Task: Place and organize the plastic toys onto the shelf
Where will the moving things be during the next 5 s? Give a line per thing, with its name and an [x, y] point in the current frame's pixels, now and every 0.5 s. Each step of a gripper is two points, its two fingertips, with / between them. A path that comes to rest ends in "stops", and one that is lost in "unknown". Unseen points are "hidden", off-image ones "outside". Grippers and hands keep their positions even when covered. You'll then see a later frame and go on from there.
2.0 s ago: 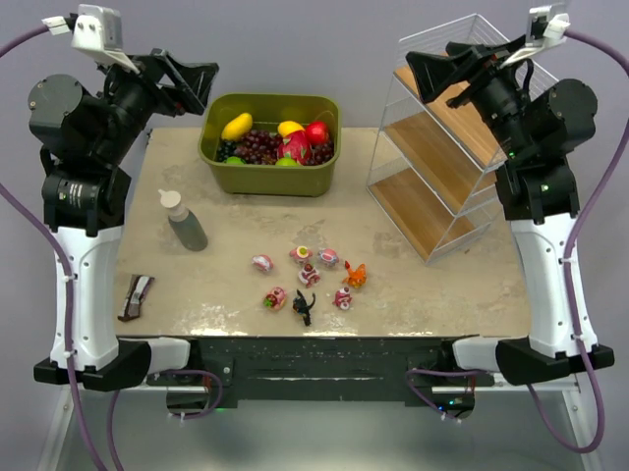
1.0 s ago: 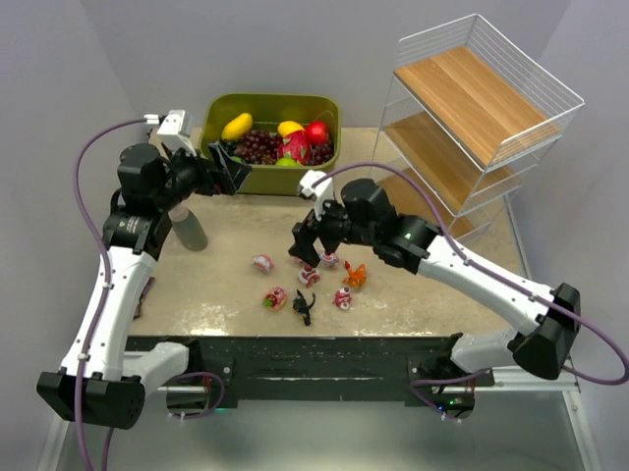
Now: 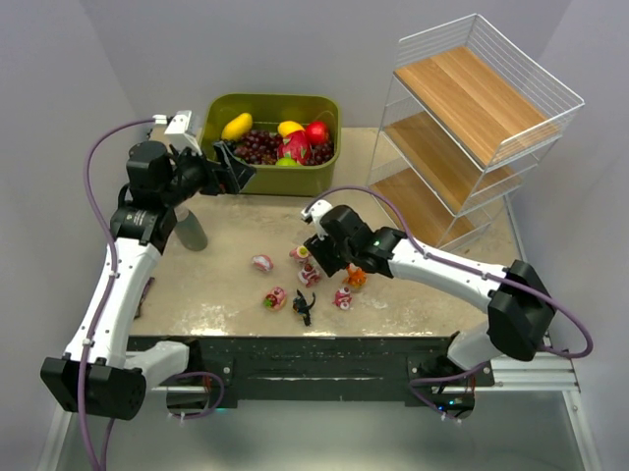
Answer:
left gripper: [239, 192]/[257, 170] [242, 196]/[259, 174] [242, 198]/[259, 177] [242, 199]/[259, 178] [243, 202]/[261, 181] [247, 218]/[269, 200] [250, 218]/[270, 199] [270, 231]/[287, 212] [256, 225]/[269, 197] [258, 225]/[271, 198] [261, 227]/[274, 200]
right gripper: [329, 276]/[305, 243] [339, 281]/[316, 246] [328, 278]/[305, 245] [324, 274]/[302, 244] [325, 267]/[306, 239] [335, 253]/[318, 223] [314, 249]/[296, 213] [301, 252]/[286, 222] [298, 263]/[278, 232] [302, 262]/[284, 232] [316, 256]/[300, 221]

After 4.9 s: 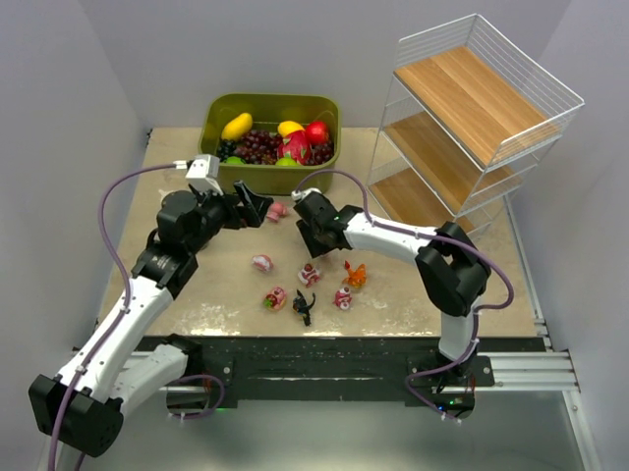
left gripper: [260, 226]/[273, 199] [264, 233]/[280, 209] [266, 236]/[282, 214] [268, 235]/[283, 214] [279, 231]/[295, 209] [320, 260]/[338, 246] [334, 257]/[350, 245] [339, 254]/[353, 243] [341, 250]/[352, 241] [345, 245]/[355, 236] [381, 241]/[391, 232]
right gripper: [313, 257]/[297, 223] [329, 245]/[321, 210] [326, 246]/[319, 211] [321, 245]/[313, 208] [326, 221]/[321, 178] [368, 229]/[347, 200] [370, 226]/[345, 195] [376, 227]/[352, 196] [379, 228]/[357, 195] [384, 224]/[366, 192] [390, 217]/[372, 184]

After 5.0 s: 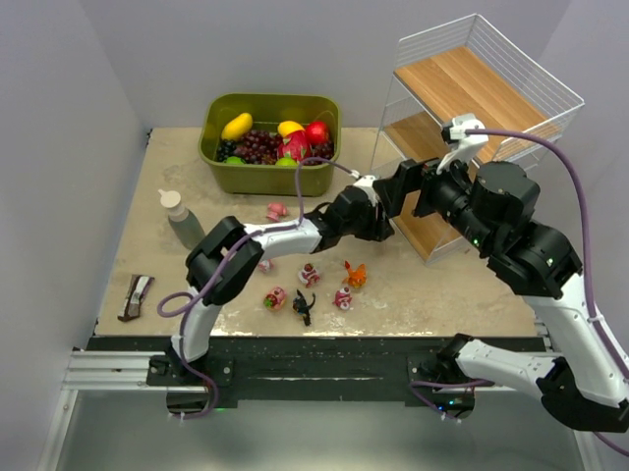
left gripper: [383, 240]/[394, 232] [408, 254]/[418, 243] [422, 252]/[430, 240] [426, 252]/[434, 239] [429, 253]/[437, 236] [426, 252]/[433, 232] [401, 238]/[407, 210] [305, 249]/[312, 236] [266, 274]/[285, 255] stops
right gripper: [390, 217]/[372, 184] [402, 220]/[382, 186] [404, 223]/[385, 189] [408, 227]/[390, 193] [407, 230]/[389, 195] [406, 230]/[389, 196] [402, 233]/[386, 199] [372, 227]/[355, 201] [366, 232]/[350, 205] [373, 232]/[357, 205] [374, 232]/[359, 204]

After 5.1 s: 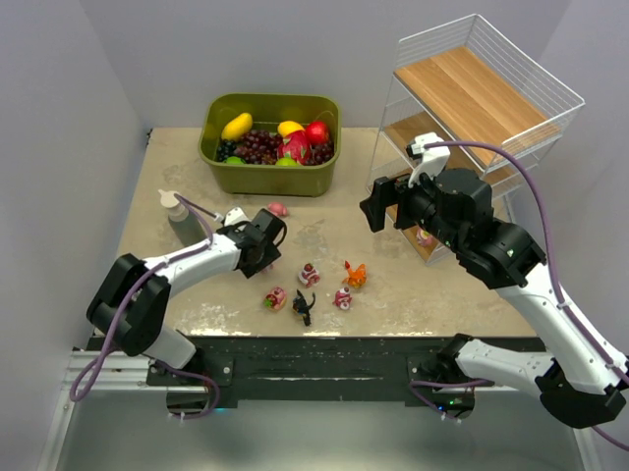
pink and white round toy: [262, 263] [277, 250] [319, 226] [354, 217] hidden [394, 217] hidden hidden hidden hidden hidden
left gripper: [263, 272]/[280, 255] [279, 257]/[294, 245] [322, 233]/[335, 223] [367, 222]/[378, 212] [390, 221]/[398, 210] [400, 222]/[408, 211] [406, 222]/[414, 211] stops
right gripper: [374, 232]/[360, 204] [376, 229]/[364, 202] [380, 227]/[370, 198] [389, 226]/[382, 196] [399, 229]/[393, 198] [405, 233]/[398, 201] [409, 235]/[403, 202] [414, 237]/[408, 204] [417, 239]/[411, 205] stops

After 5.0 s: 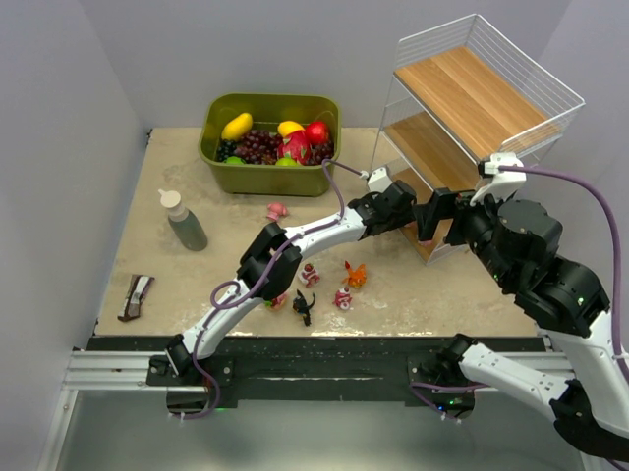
pink toy with blue trim: [277, 211] [277, 211] [277, 211] hidden hidden [277, 212] [277, 213] [278, 214] hidden hidden [308, 202]
left gripper: [410, 223]/[418, 212] [409, 225]/[419, 209] [406, 218]/[416, 199] [353, 209]/[364, 197] [289, 221]/[301, 210] [271, 221]/[288, 208] [274, 221]/[293, 210] [275, 224]/[292, 213] [276, 228]/[290, 220] [273, 232]/[285, 226] [308, 217]/[308, 206]
right gripper: [421, 241]/[414, 207] [421, 241]/[414, 207] [420, 240]/[414, 206] [395, 231]/[384, 200] [376, 226]/[364, 199] [366, 225]/[356, 201] [359, 224]/[351, 201] [360, 224]/[352, 201] [360, 225]/[352, 201] [360, 225]/[352, 201] [349, 229]/[329, 206]

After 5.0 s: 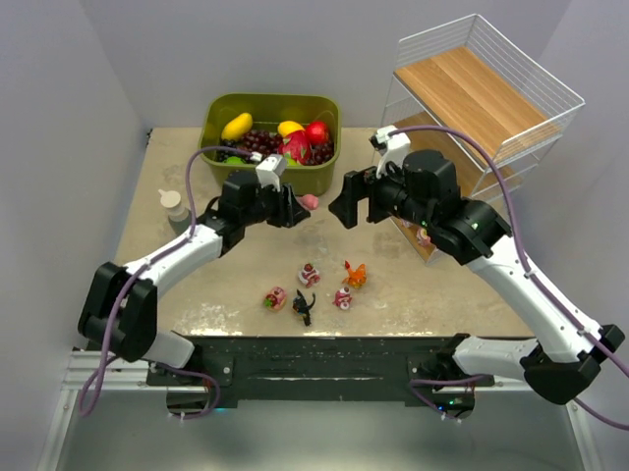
pink toy with blue trim: [308, 202] [322, 203] [313, 207] [308, 209] [304, 210] [304, 205] [306, 204] [305, 205] [304, 202] [304, 193] [317, 173]
left gripper: [309, 217]/[308, 206] [319, 220]/[317, 204] [304, 224]/[306, 204] [298, 228]/[300, 206] [295, 231]/[297, 206] [297, 228]/[296, 203] [299, 227]/[297, 201] [299, 228]/[297, 202] [299, 228]/[297, 198] [298, 225]/[296, 183] [257, 187]/[279, 155]
right gripper: [349, 229]/[329, 206] [340, 224]/[325, 186] [327, 227]/[324, 168] [318, 233]/[309, 178] [309, 228]/[303, 181] [309, 224]/[304, 184] [308, 226]/[303, 182] [307, 225]/[301, 181] [302, 221]/[298, 185] [298, 208]/[300, 180] [308, 182]/[322, 162]

